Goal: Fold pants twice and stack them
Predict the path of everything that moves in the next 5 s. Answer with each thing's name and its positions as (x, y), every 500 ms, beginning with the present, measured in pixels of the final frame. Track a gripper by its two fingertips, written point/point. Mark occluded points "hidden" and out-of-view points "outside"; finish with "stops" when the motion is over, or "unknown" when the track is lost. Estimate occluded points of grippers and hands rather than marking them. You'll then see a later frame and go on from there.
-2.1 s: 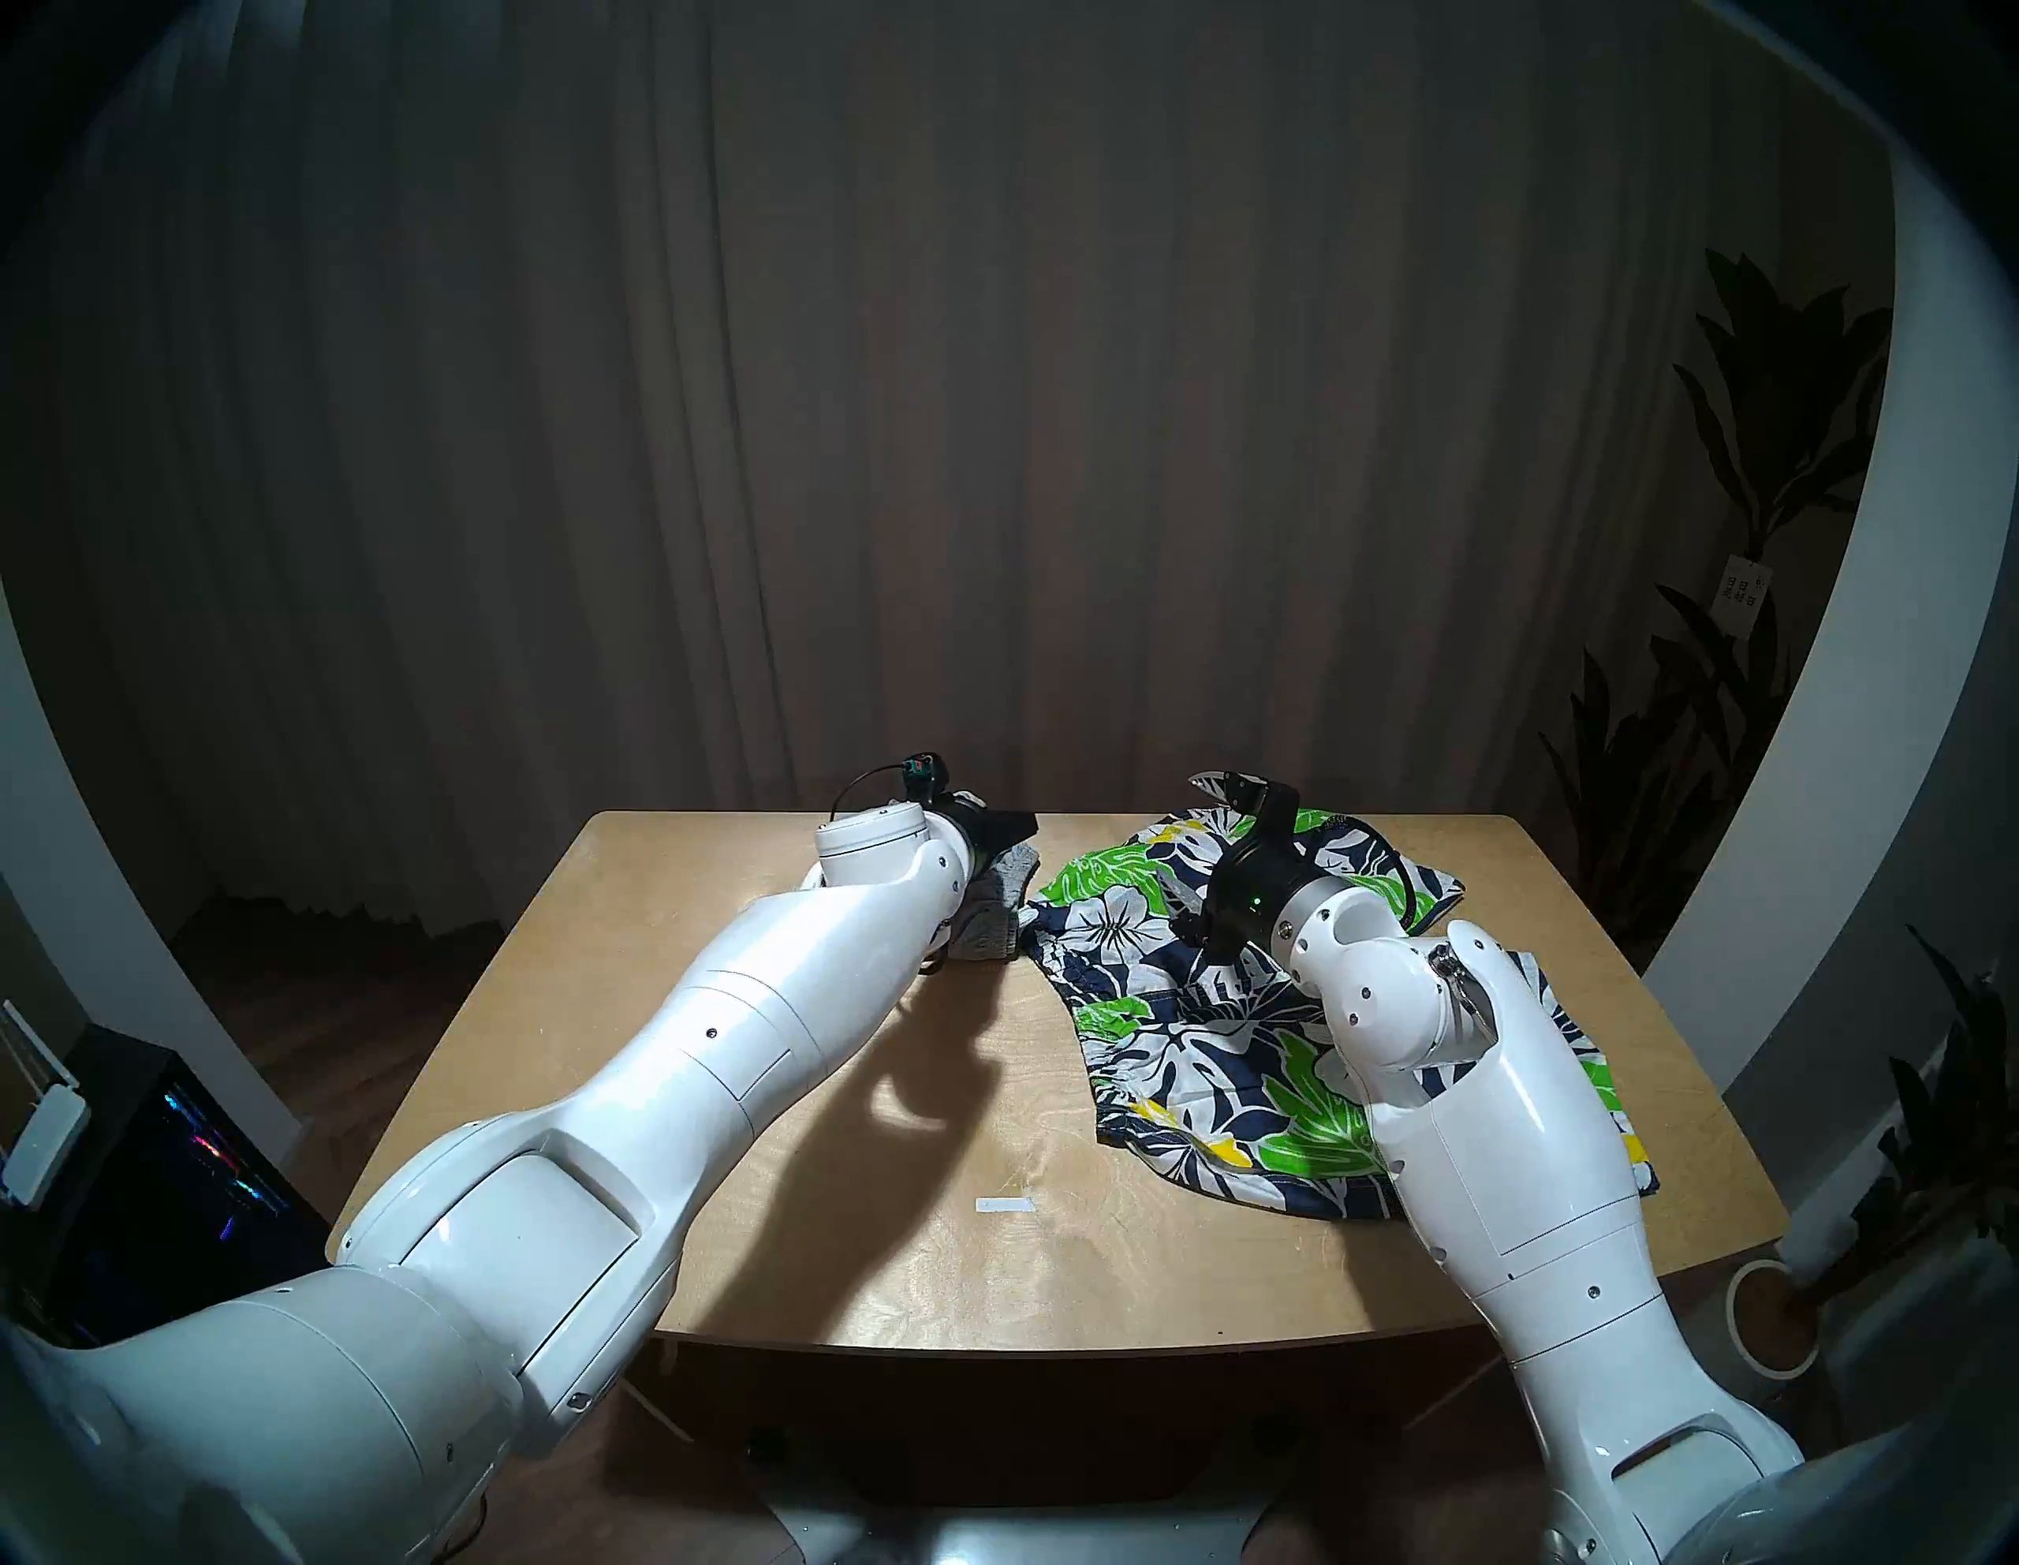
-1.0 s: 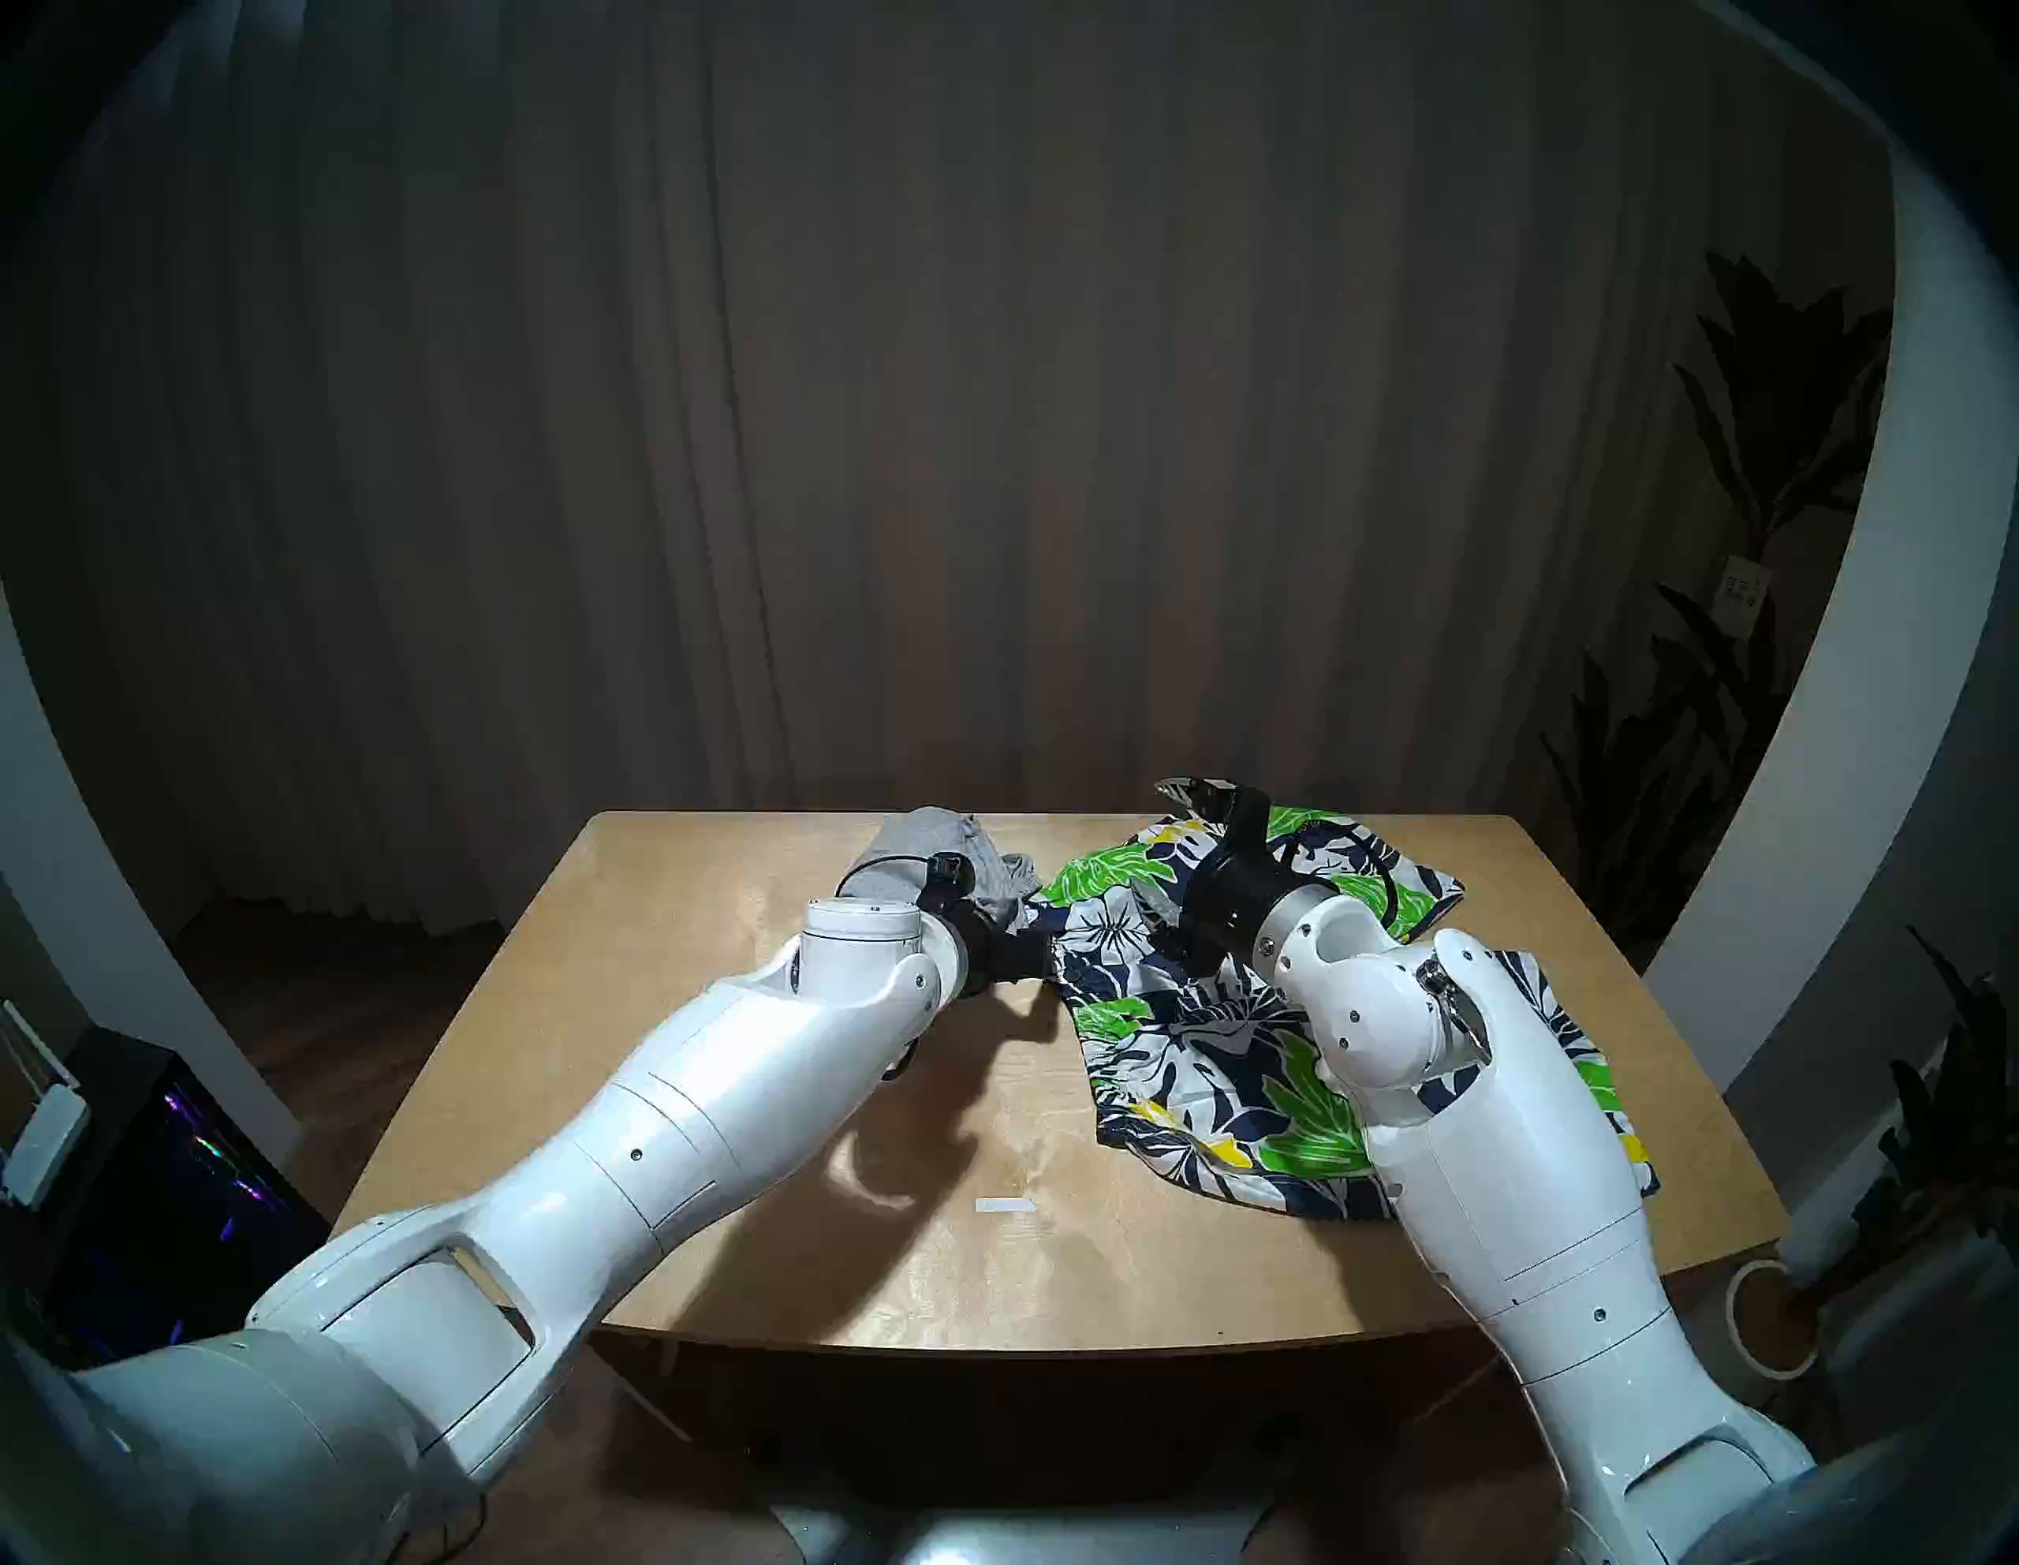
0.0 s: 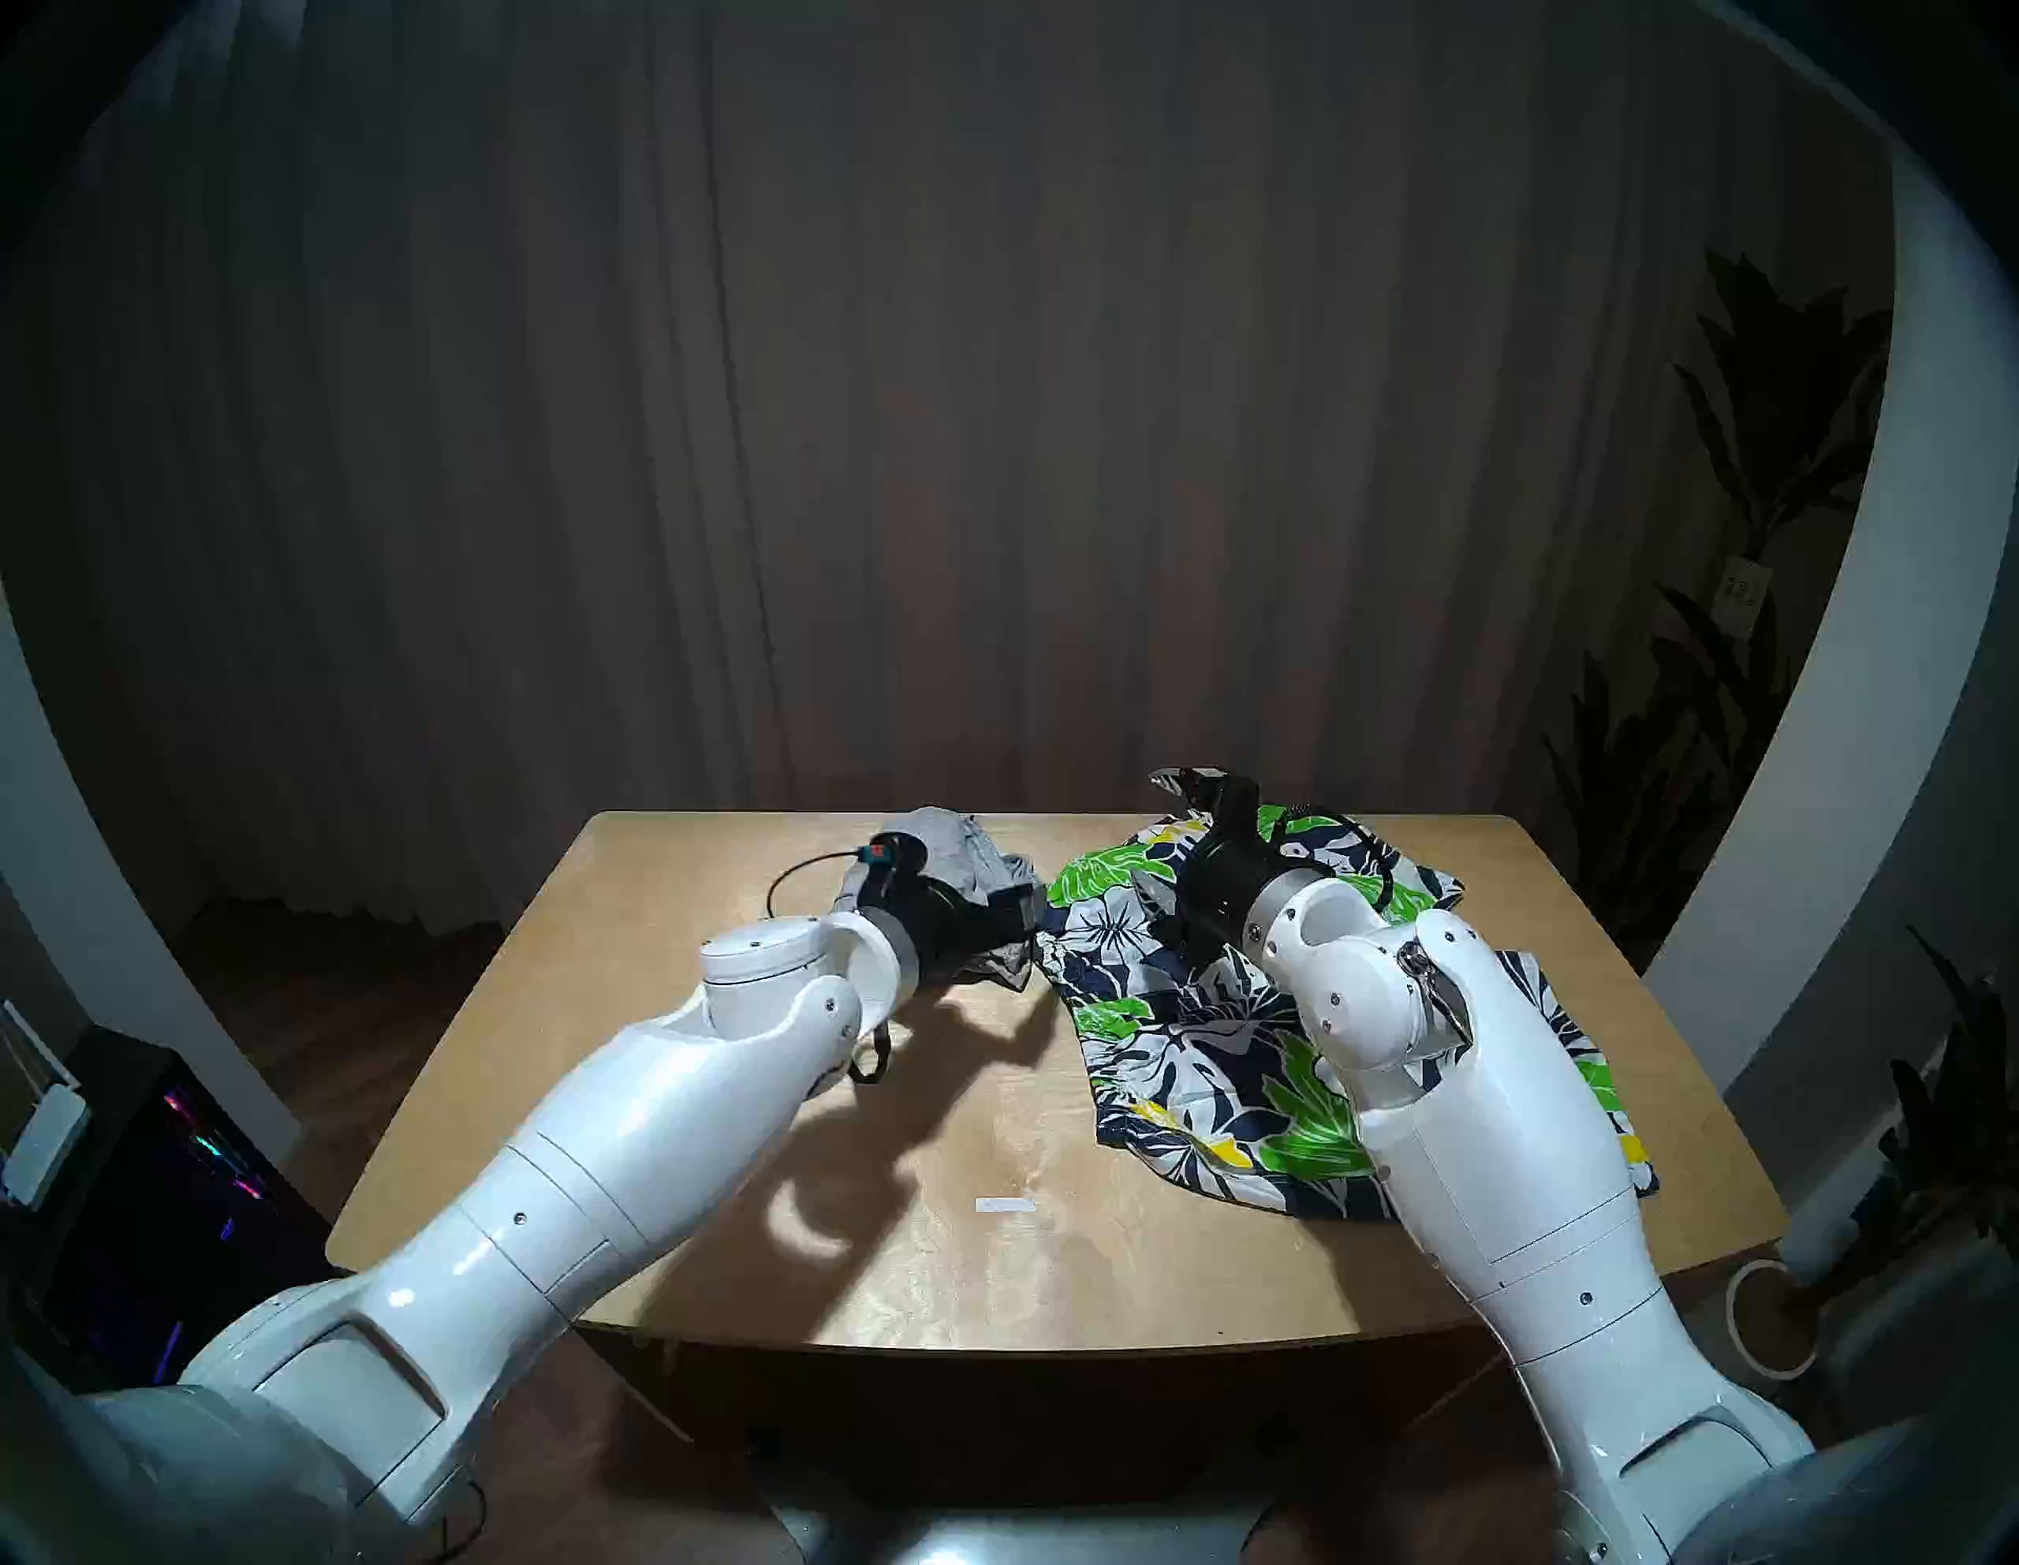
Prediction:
robot's left gripper: (966, 882)/(1039, 879) (859, 795)/(920, 769) (829, 853)/(870, 815) (877, 931)/(909, 891) (967, 984)/(1009, 943) (1048, 1025)/(1102, 978) (1060, 1085)/(1118, 1025) (1087, 1130)/(1145, 1060) (1110, 1170)/(1171, 1099) (1128, 1169)/(1188, 1099) (1143, 1161)/(1202, 1091)
robot's right gripper: (1131, 864)/(1150, 777) (1126, 857)/(1142, 767) (1196, 852)/(1212, 757) (1259, 881)/(1277, 780) (1386, 950)/(1400, 850) (1491, 1013)/(1510, 913) (1550, 1064)/(1577, 961) (1562, 1097)/(1592, 998) (1576, 1100)/(1606, 1002) (1592, 1121)/(1624, 1024) (1604, 1160)/(1633, 1066)

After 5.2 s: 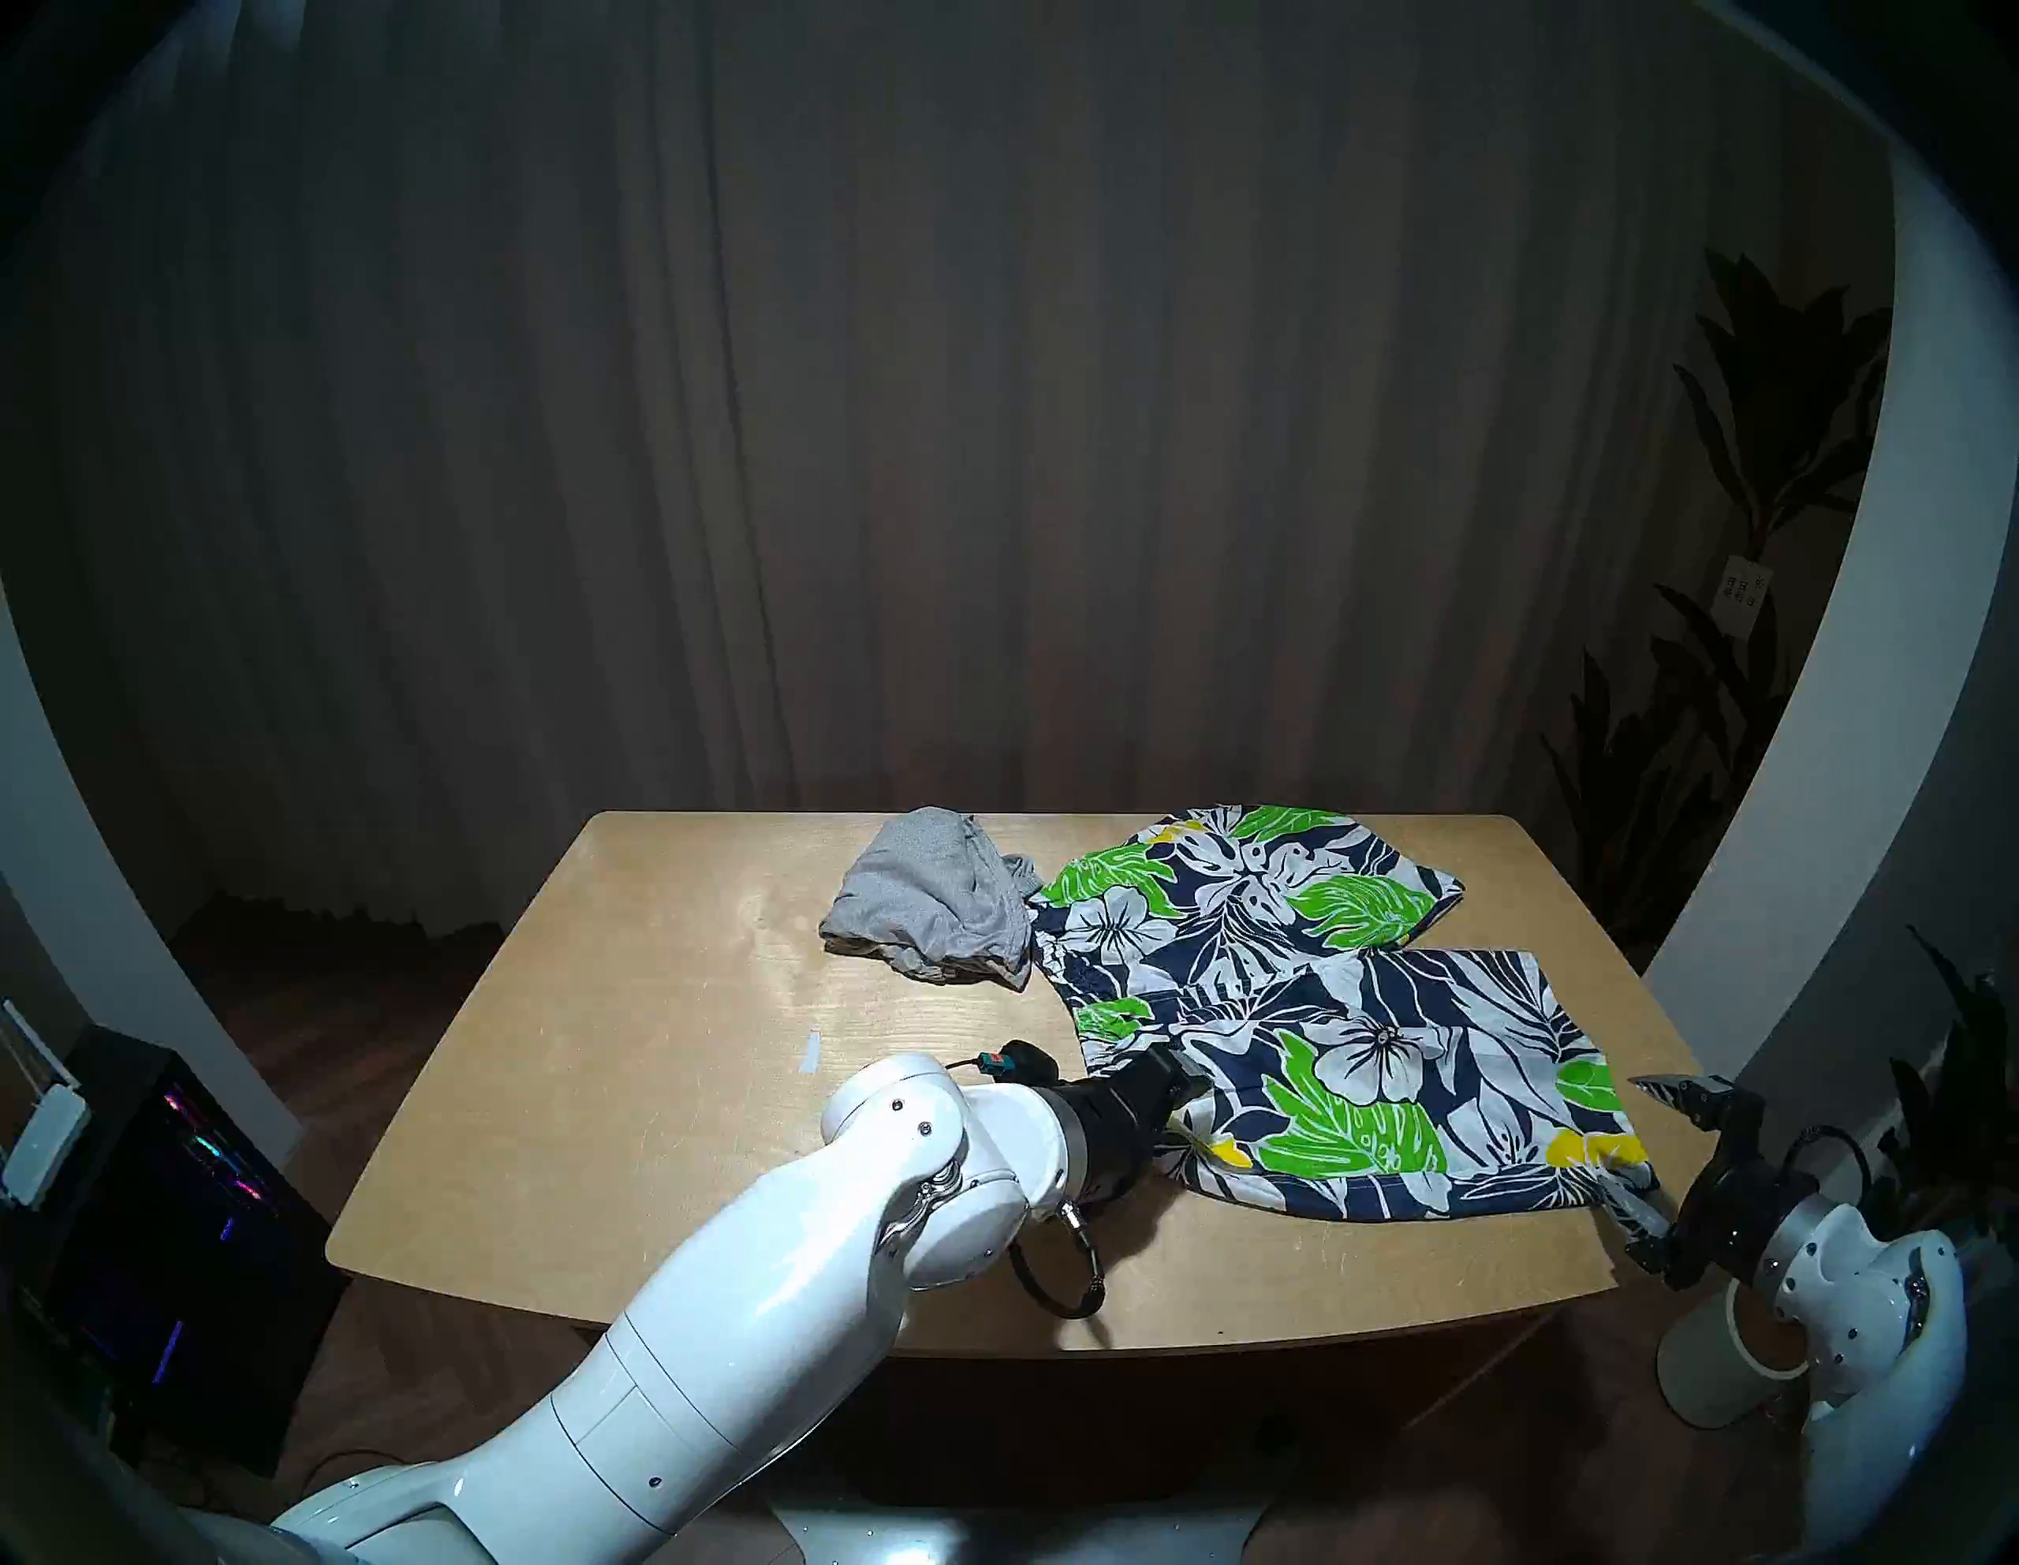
floral patterned shorts: (1319, 1016) (1319, 1016) (1319, 1016) (1319, 1016) (1319, 1016) (1322, 1013) (1318, 1007) (1312, 991) (1299, 963) (1296, 949) (1293, 934)
robot's left gripper: (1151, 1161)/(1211, 1092) (1167, 1157)/(1227, 1088) (1175, 1153)/(1235, 1085) (1182, 1151)/(1242, 1084) (1182, 1151)/(1242, 1083) (1175, 1165)/(1231, 1100) (1181, 1134)/(1183, 1132) (1188, 1117)/(1190, 1115) (1164, 1032)/(1165, 1030) (1145, 989)/(1146, 987) (1124, 951)/(1125, 949)
robot's right gripper: (1600, 1176)/(1628, 1084) (1596, 1179)/(1619, 1090) (1631, 1189)/(1655, 1098) (1631, 1218)/(1653, 1129) (1618, 1193)/(1636, 1108) (1598, 1177)/(1604, 1133) (1591, 1161)/(1592, 1158) (1612, 1101)/(1612, 1098) (1566, 1007)/(1566, 1004) (1535, 932)/(1535, 929) (1512, 868)/(1512, 865)

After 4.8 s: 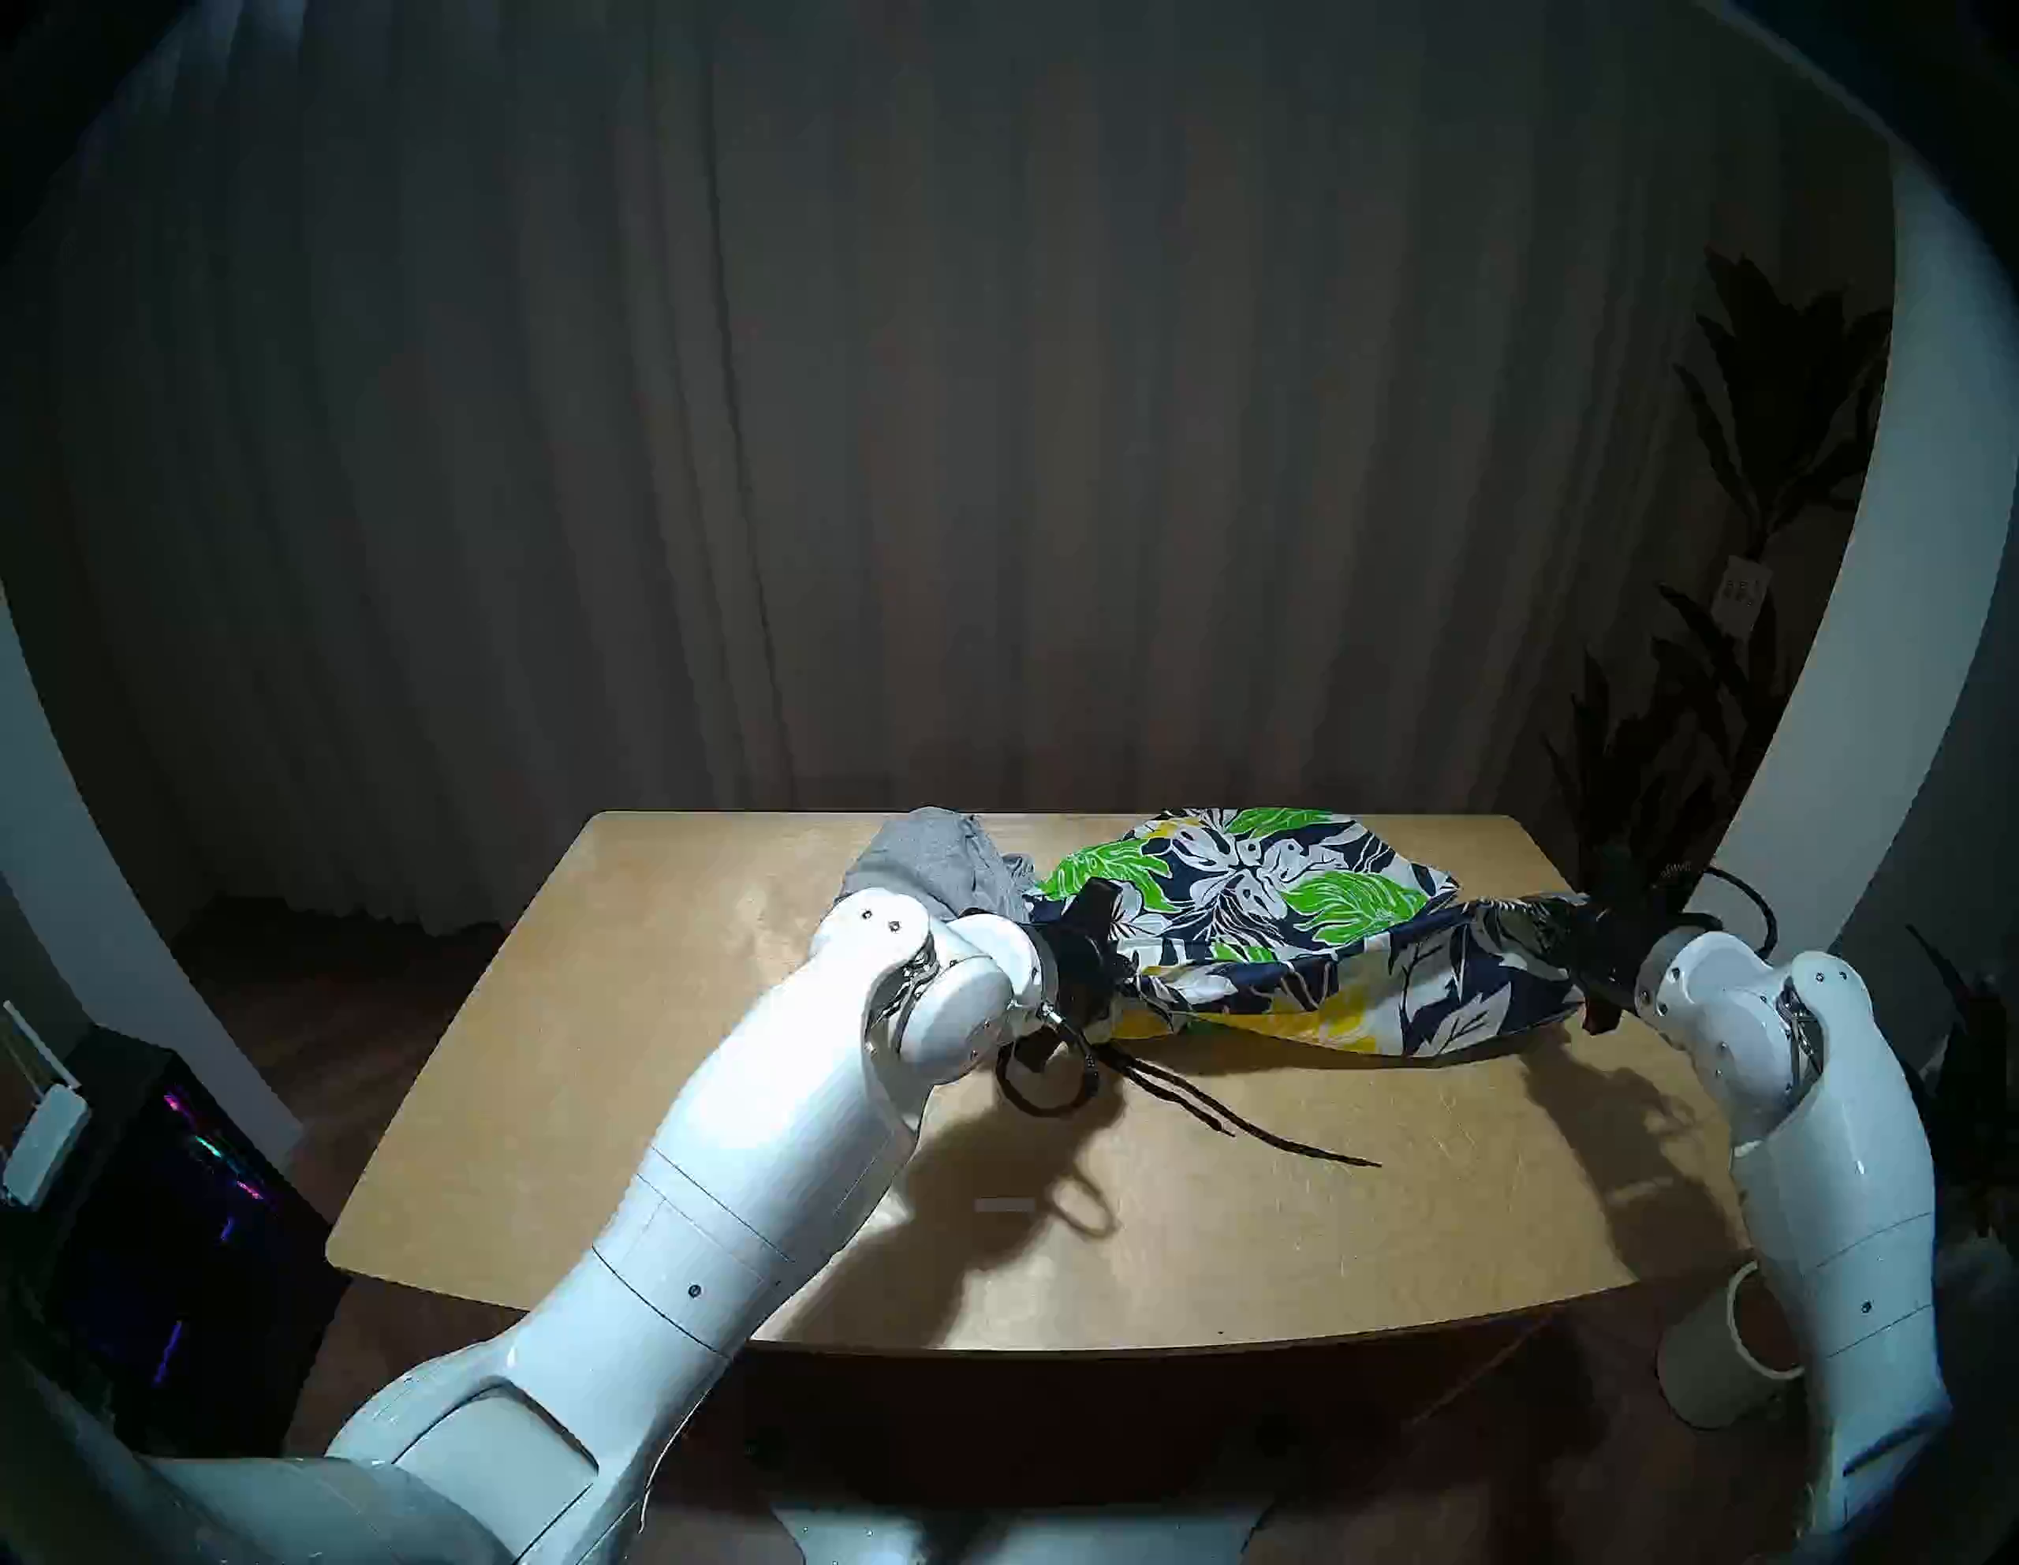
floral patterned shorts: (1293, 940) (1291, 926) (1281, 919) (1266, 911) (1256, 906) (1246, 902) stops
robot's left gripper: (1134, 973)/(1135, 971) (1109, 924)/(1110, 922) (1084, 899)/(1085, 897) (1066, 888)/(1067, 886) (1061, 868)/(1062, 866) (1049, 870)/(1050, 867) (1045, 865)/(1046, 863) (1044, 854)/(1045, 852) (1026, 883)/(1053, 809) (1031, 874)/(1058, 799) (1035, 867)/(1063, 793)
robot's right gripper: (1520, 897)/(1520, 894) (1491, 835)/(1491, 832) (1448, 815)/(1448, 812) (1411, 805)/(1412, 802) (1384, 791)/(1385, 789) (1364, 800)/(1364, 797) (1345, 807)/(1345, 804) (1353, 807)/(1353, 804) (1356, 813)/(1356, 810) (1343, 838)/(1358, 771) (1332, 828)/(1352, 760)

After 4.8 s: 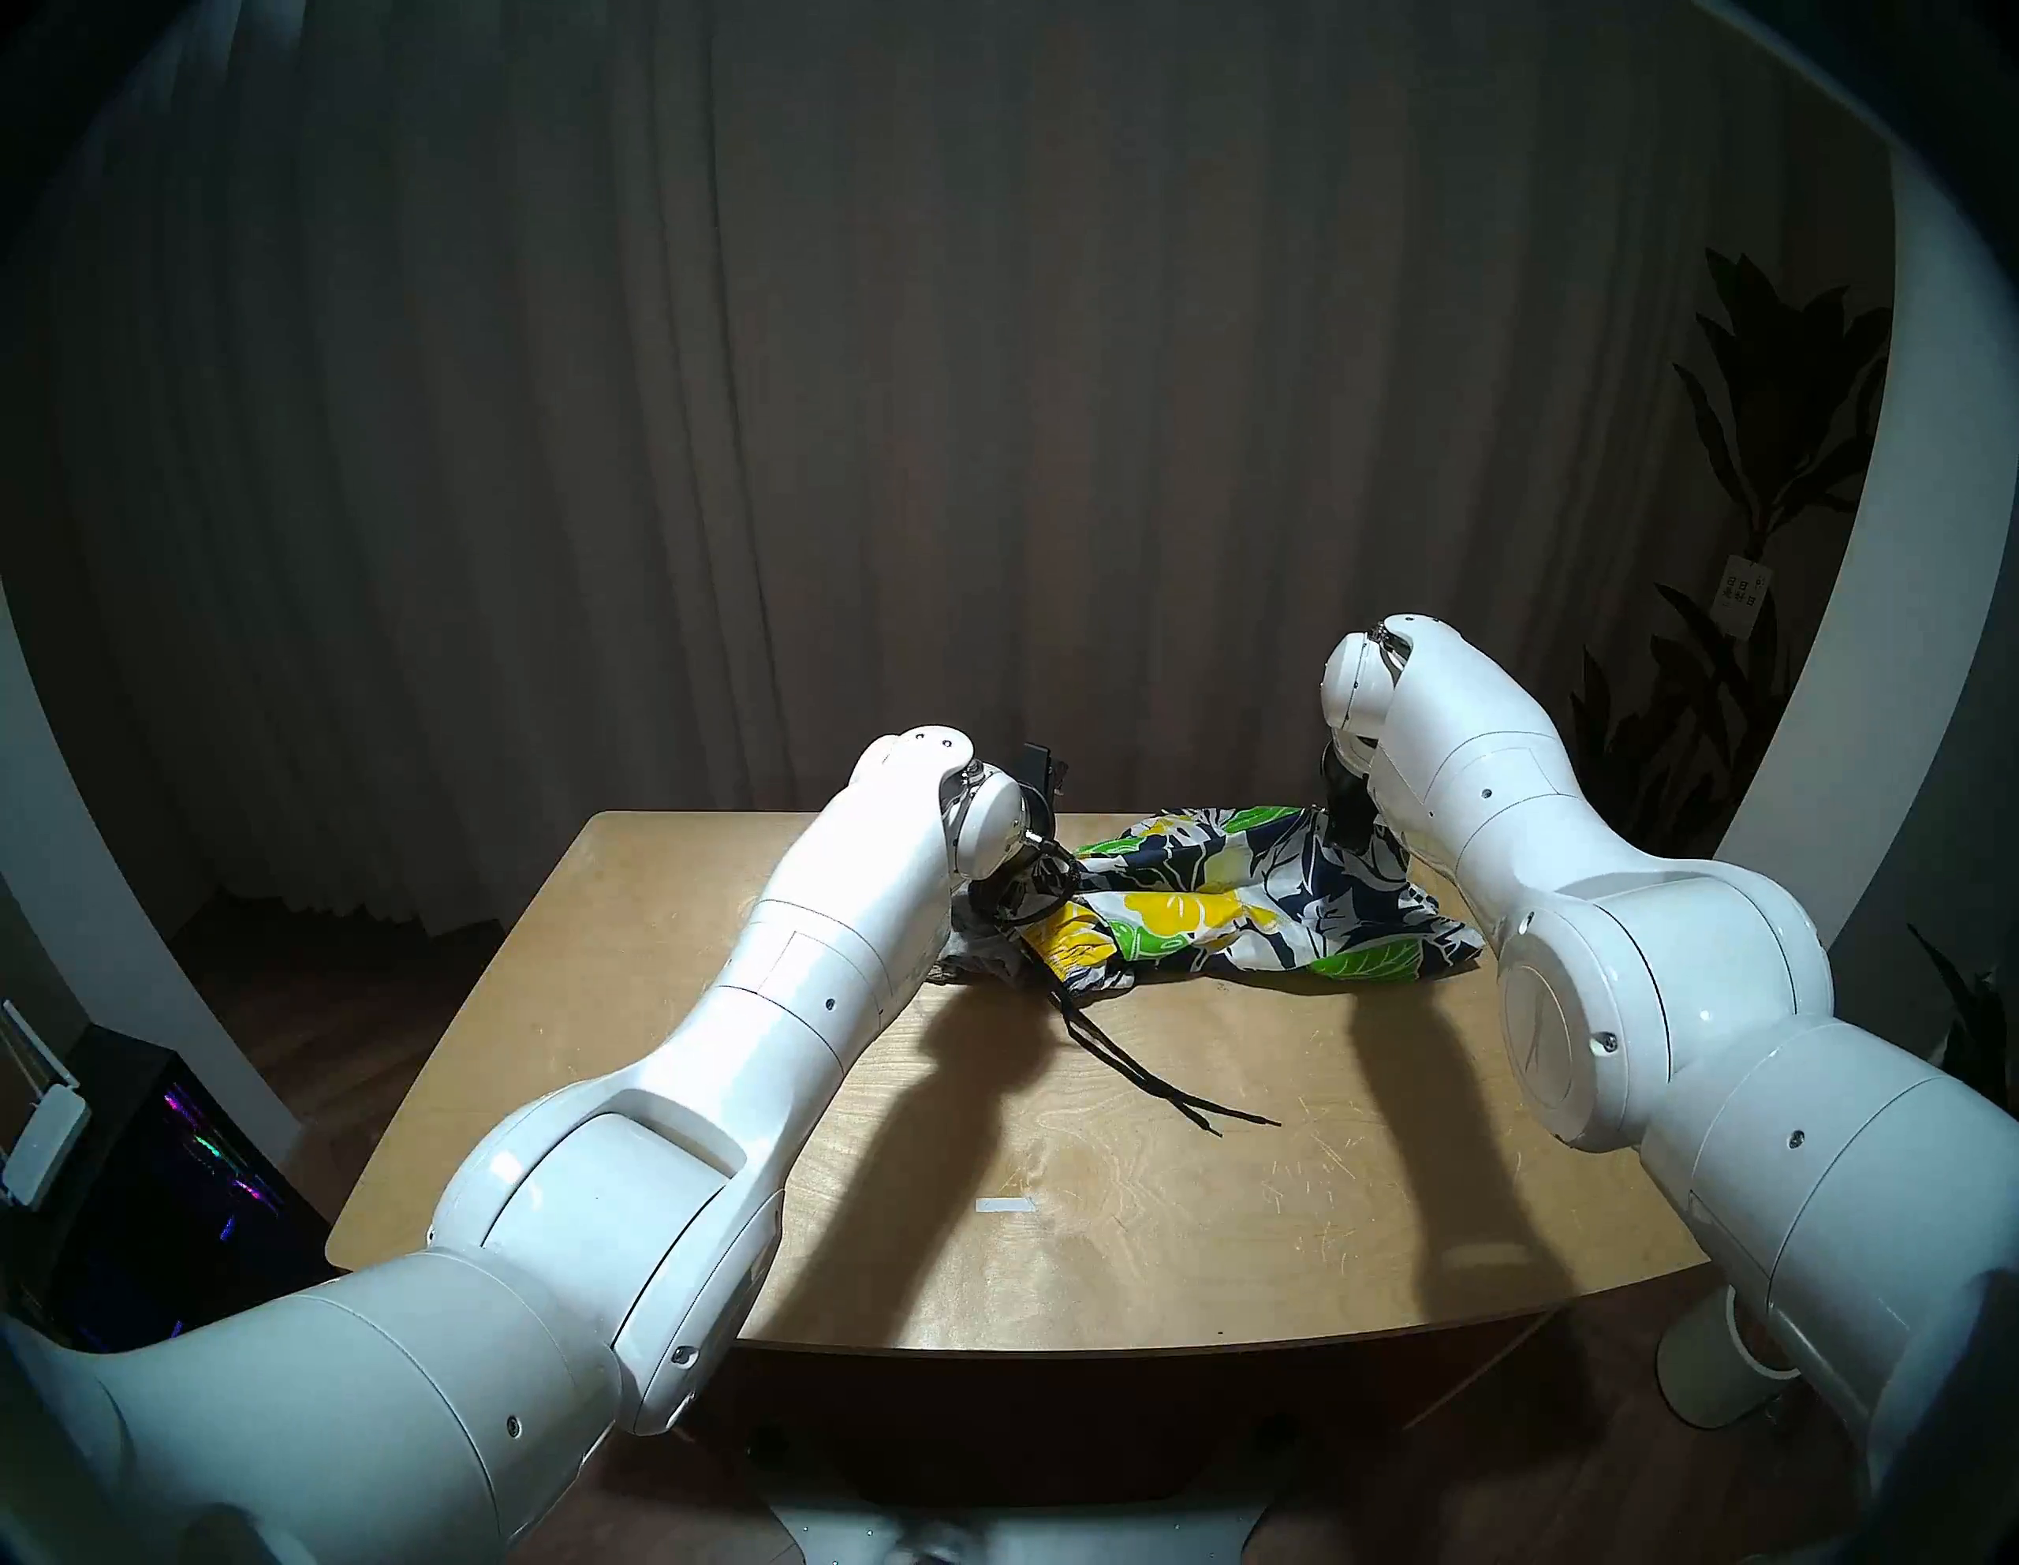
robot's left gripper: (1034, 870)/(1061, 796) (1037, 860)/(1065, 785) (1036, 854)/(1065, 780) (1036, 840)/(1064, 766) (1039, 828)/(1069, 754) (1047, 843)/(1078, 771) (1074, 834)/(1110, 763) (1037, 763)/(1076, 690) (1018, 727)/(1069, 662) (930, 747)/(983, 687) (878, 758)/(932, 701)
robot's right gripper: (1337, 835)/(1355, 767) (1321, 806)/(1342, 738) (1308, 795)/(1331, 728) (1296, 789)/(1321, 722) (1282, 775)/(1309, 708) (1277, 767)/(1305, 701) (1283, 763)/(1312, 698) (1269, 759)/(1296, 692) (1256, 721)/(1278, 649) (1269, 716)/(1286, 642) (1244, 737)/(1250, 662)

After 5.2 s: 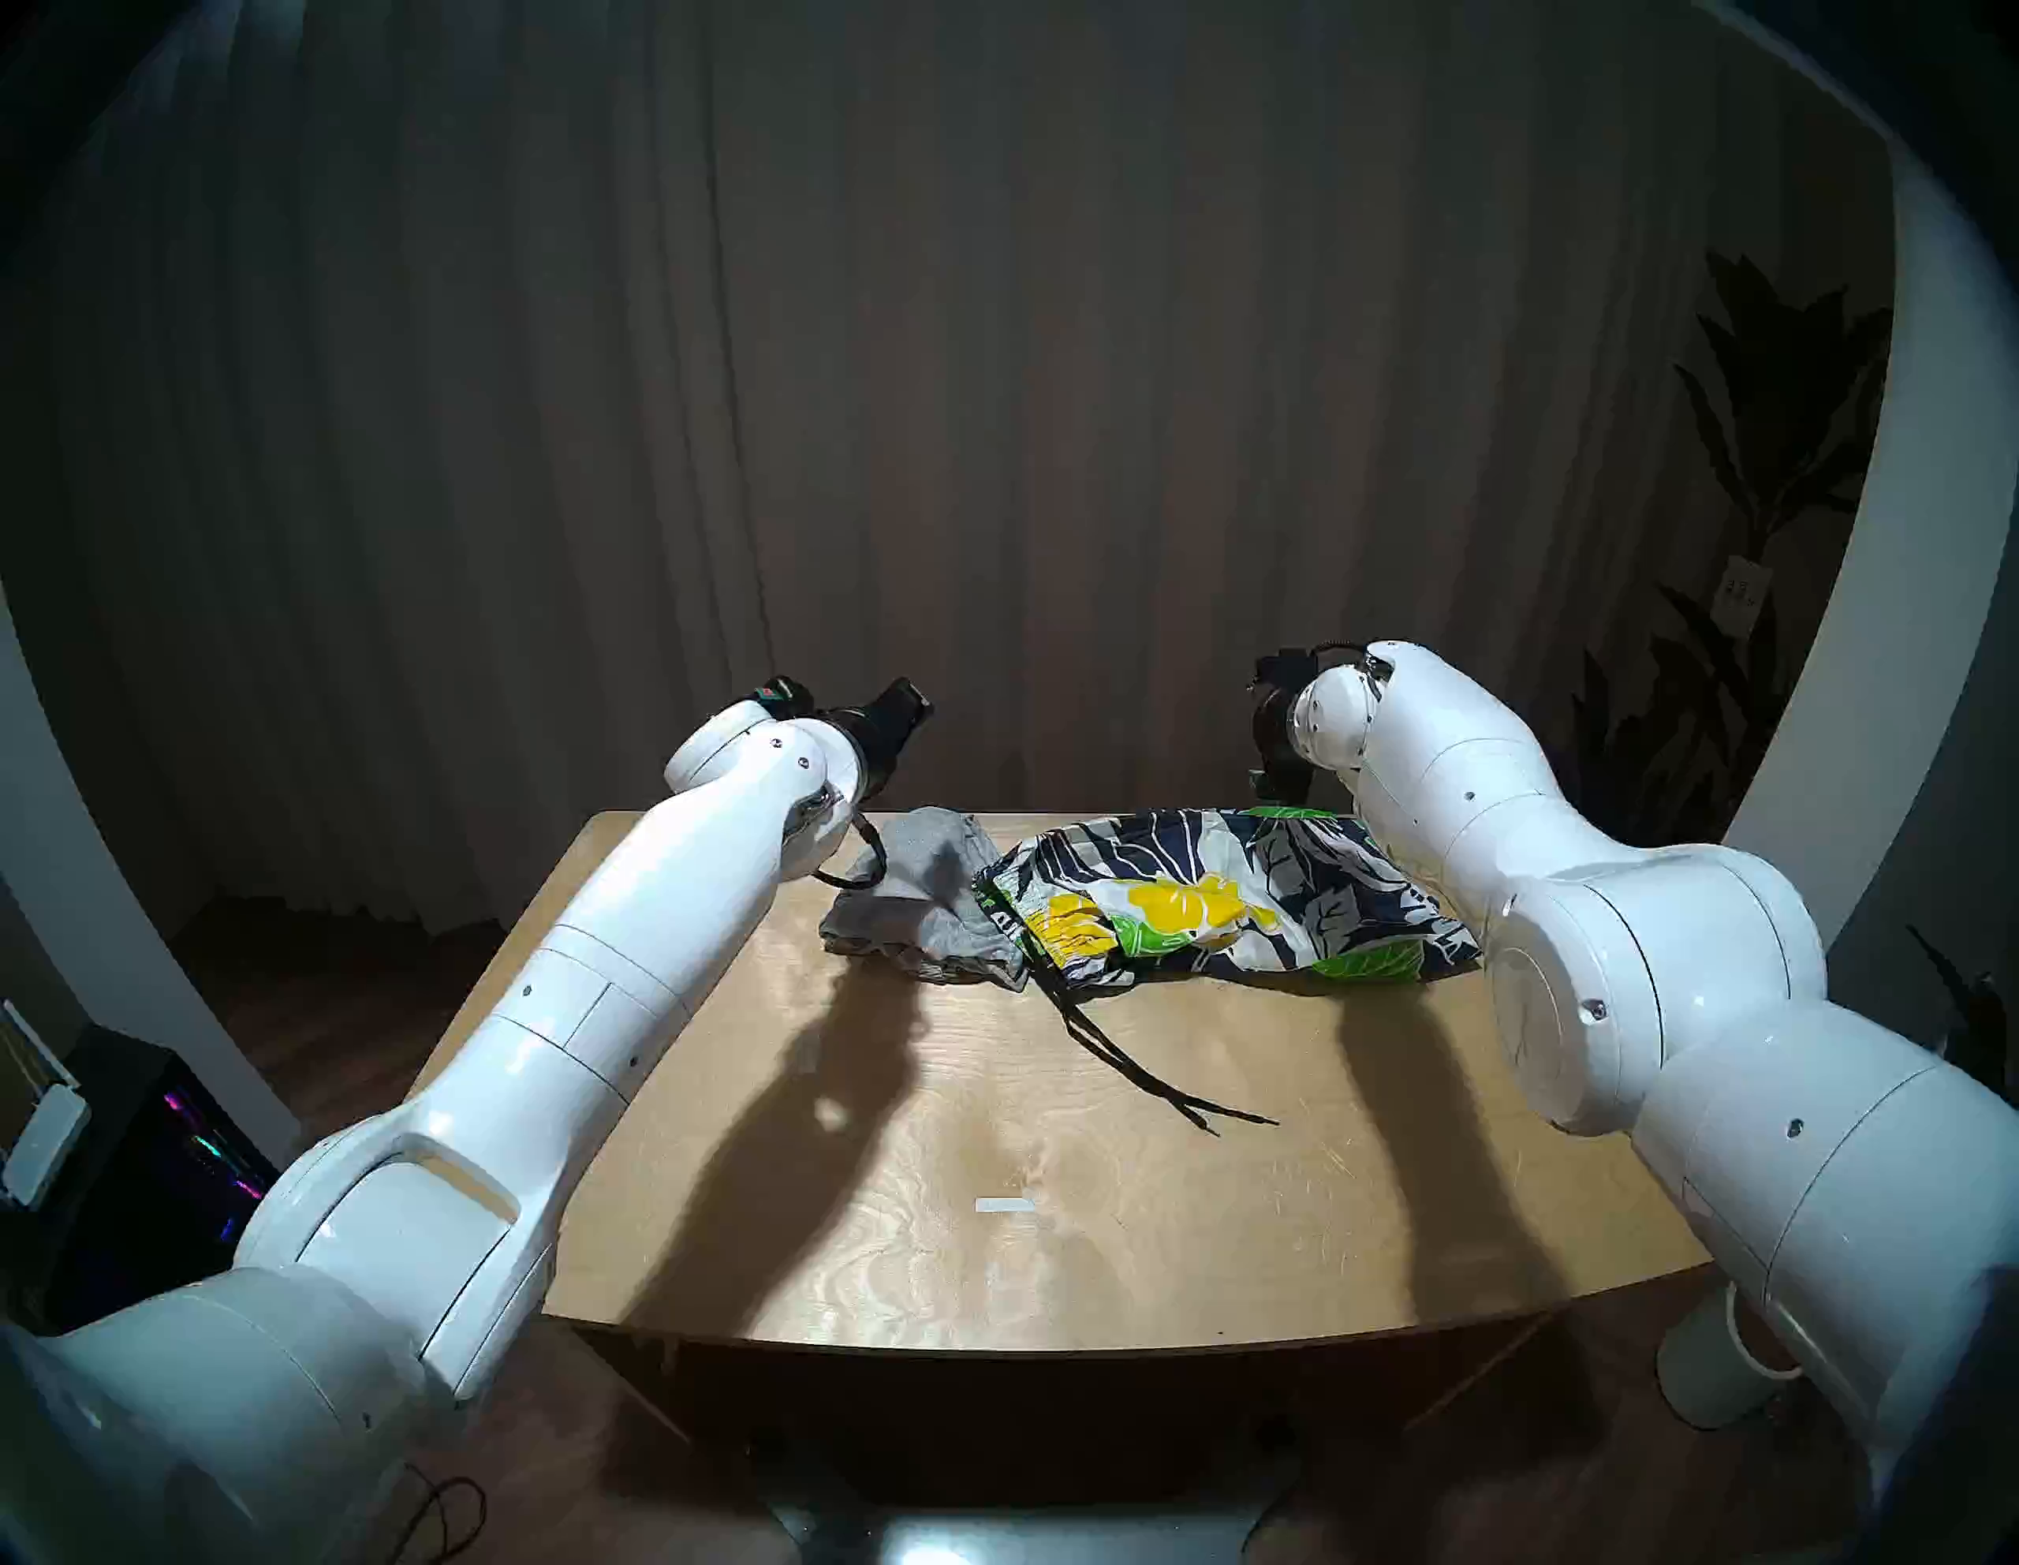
robot's left gripper: (863, 762)/(919, 708) (841, 766)/(900, 716) (852, 769)/(915, 725) (858, 787)/(926, 749) (842, 798)/(910, 762) (830, 812)/(897, 777) (826, 831)/(894, 798) (833, 848)/(901, 816) (832, 859)/(900, 828) (833, 869)/(901, 837) (833, 879)/(900, 847)
robot's right gripper: (1250, 765)/(1252, 691) (1252, 733)/(1248, 658) (1272, 764)/(1262, 689) (1251, 783)/(1242, 708) (1291, 761)/(1284, 684) (1301, 813)/(1294, 736) (1332, 832)/(1328, 755) (1379, 870)/(1377, 793) (1407, 919)/(1406, 842) (1446, 905)/(1451, 828) (1480, 911)/(1488, 833)

